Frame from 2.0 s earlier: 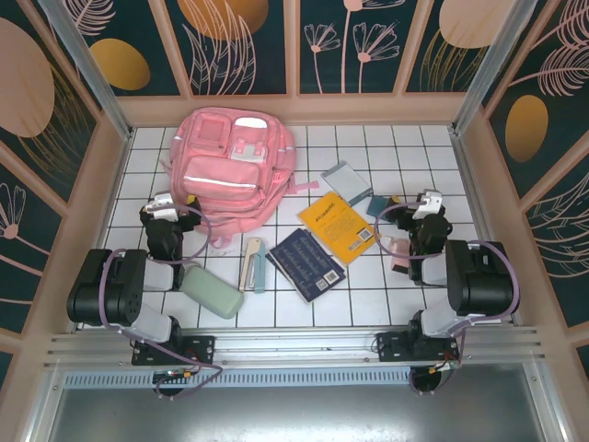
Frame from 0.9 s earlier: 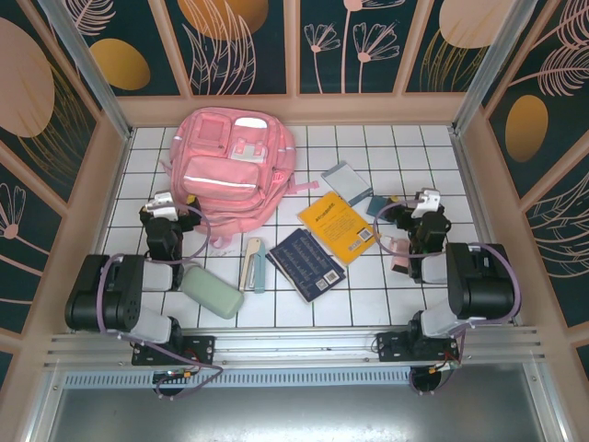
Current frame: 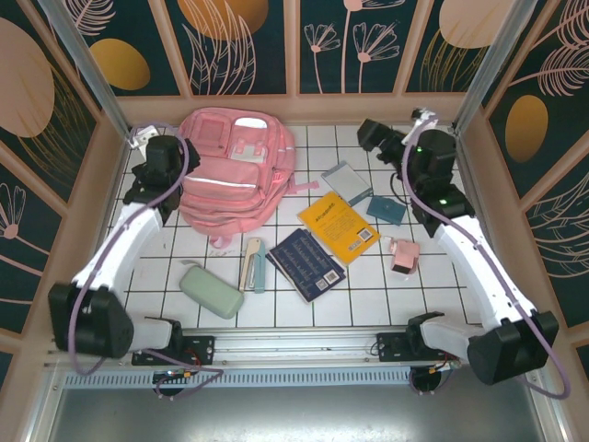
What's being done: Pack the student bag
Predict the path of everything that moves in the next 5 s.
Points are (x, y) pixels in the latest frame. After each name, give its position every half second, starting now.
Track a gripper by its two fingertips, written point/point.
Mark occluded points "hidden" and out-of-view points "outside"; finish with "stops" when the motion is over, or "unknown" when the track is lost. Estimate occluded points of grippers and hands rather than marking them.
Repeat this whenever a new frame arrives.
robot's left gripper: (149, 165)/(181, 147) (162, 175)/(188, 160) (179, 194)/(202, 179) (192, 199)/(212, 182) (171, 170)/(198, 157) (252, 177)/(279, 179) (256, 183)/(279, 186) (261, 183)/(262, 183) (251, 176)/(252, 176) (249, 171)/(251, 171) (246, 161)/(248, 161)
robot's right gripper: (366, 122)/(394, 132) (307, 176)/(330, 184) (284, 179)/(301, 186) (280, 180)/(298, 188) (291, 167)/(312, 175) (342, 153)/(361, 166) (338, 159)/(355, 171) (319, 171)/(336, 180) (295, 161)/(310, 170) (284, 165)/(289, 170) (291, 167)/(291, 168)

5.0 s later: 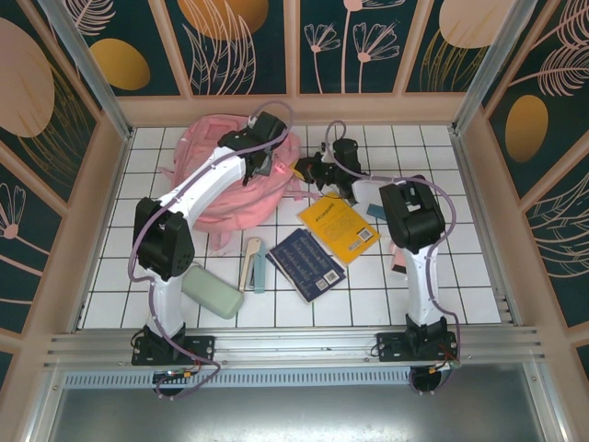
pink backpack: (237, 172) (249, 166) (240, 164) (239, 164) (237, 164) (235, 164) (234, 165) (232, 166) stops
robot's left gripper: (246, 161)/(248, 161) (244, 149)/(259, 151) (247, 182)/(265, 179) (270, 202)/(284, 199) (263, 202)/(275, 200) (258, 212)/(274, 212) (259, 206)/(272, 212) (259, 205)/(273, 212) (255, 191)/(272, 196) (259, 185)/(269, 187) (259, 191)/(260, 191)
robot's right gripper: (292, 167)/(292, 168) (298, 181)/(298, 181) (284, 169)/(285, 169) (281, 173)/(282, 174) (278, 169)/(279, 170) (276, 168)/(276, 168) (273, 168)/(273, 169) (270, 169)/(270, 169) (268, 170)/(268, 170) (266, 173)/(267, 173) (268, 179)/(268, 179)

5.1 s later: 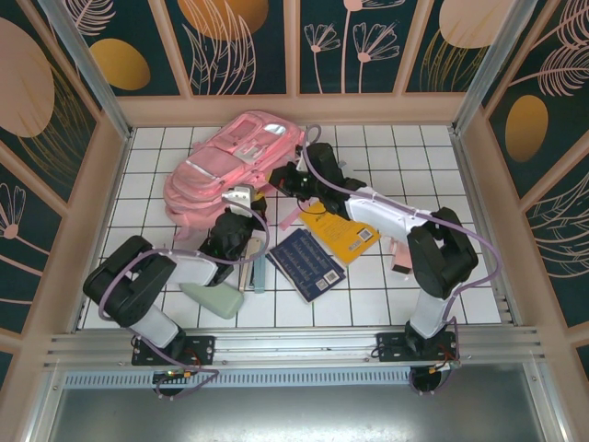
pink backpack: (233, 169) (240, 169) (250, 165) (260, 162) (260, 163) (262, 161) (258, 160) (245, 161) (254, 161) stops
robot's left gripper: (259, 193)/(260, 193) (260, 204)/(261, 204) (252, 209)/(253, 209) (251, 214)/(252, 214) (265, 206)/(266, 206) (278, 200)/(279, 200) (282, 205)/(282, 205) (281, 208)/(281, 208) (273, 208)/(274, 208) (243, 207)/(244, 207) (218, 206)/(223, 205)
robot's right gripper: (270, 178)/(270, 179) (283, 176)/(283, 177) (296, 158)/(297, 158) (314, 128)/(322, 135) (325, 142)/(338, 155) (294, 175)/(304, 196) (293, 184)/(299, 194) (294, 184)/(294, 184) (315, 169)/(315, 170) (322, 157)/(323, 158) (324, 159)/(324, 159)

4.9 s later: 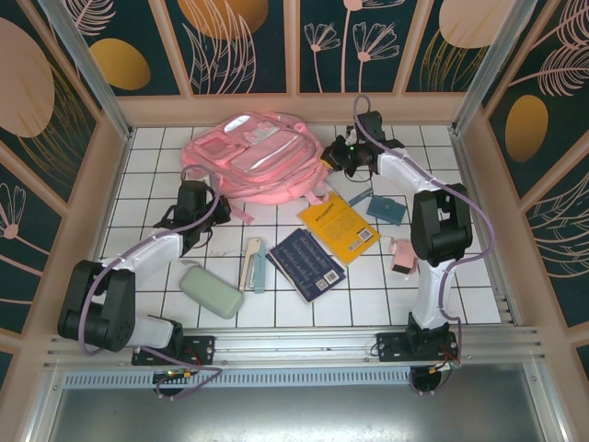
pink backpack: (255, 157) (263, 165) (262, 168) (262, 168) (261, 168) (252, 165) (243, 163) (233, 165) (221, 173) (220, 176) (226, 178)
robot's left gripper: (223, 205)/(224, 205) (201, 208)/(211, 204) (251, 173)/(270, 176) (282, 177)/(300, 185) (283, 180)/(297, 188) (273, 171)/(274, 171) (236, 142)/(236, 142) (217, 148)/(218, 148) (232, 158)/(233, 158) (239, 163)/(239, 163) (245, 164)/(245, 164)
robot's right gripper: (323, 159)/(323, 159) (329, 163)/(329, 163) (325, 175)/(330, 179) (327, 177)/(331, 181) (328, 178)/(331, 181) (320, 175)/(322, 176) (313, 162)/(316, 164) (297, 152)/(313, 159) (322, 210)/(341, 218) (336, 279)/(356, 295) (333, 275)/(347, 291)

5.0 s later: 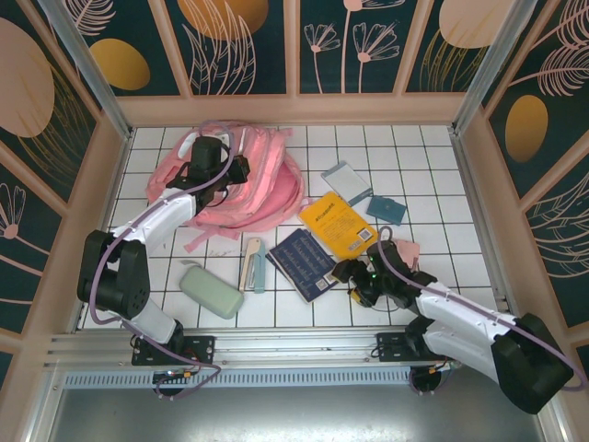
thick navy book with white script: (307, 264) (306, 263) (306, 263) (306, 263) (303, 262) (300, 260) (294, 257) (288, 258) stops
robot's right gripper: (333, 275)/(347, 291) (334, 276)/(345, 288) (337, 271)/(346, 282) (334, 271)/(344, 282) (332, 269)/(340, 279) (332, 265)/(337, 270) (324, 251)/(329, 257) (305, 245)/(311, 251) (291, 269)/(305, 276) (283, 283)/(299, 297) (282, 273)/(298, 289)

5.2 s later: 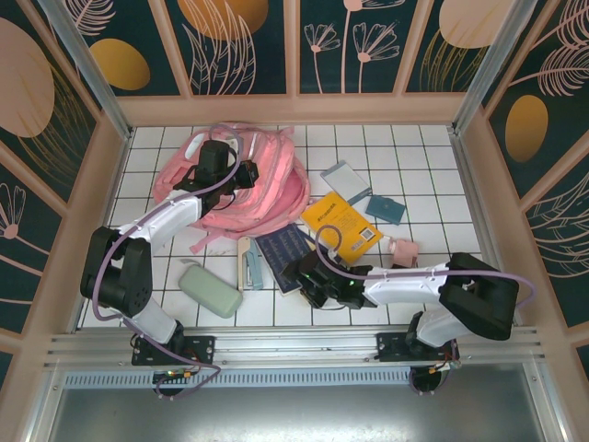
thick navy book with white script: (289, 259) (288, 253) (289, 249) (293, 247) (296, 245) (296, 242) (276, 249) (257, 258) (261, 262) (262, 265) (257, 264)
robot's right gripper: (287, 274)/(302, 291) (287, 270)/(301, 285) (286, 247)/(298, 257) (292, 240)/(304, 253) (305, 246)/(308, 250) (309, 239)/(311, 241) (285, 246)/(287, 247) (270, 255)/(283, 262) (284, 251)/(301, 259) (282, 270)/(297, 278) (275, 263)/(278, 265)

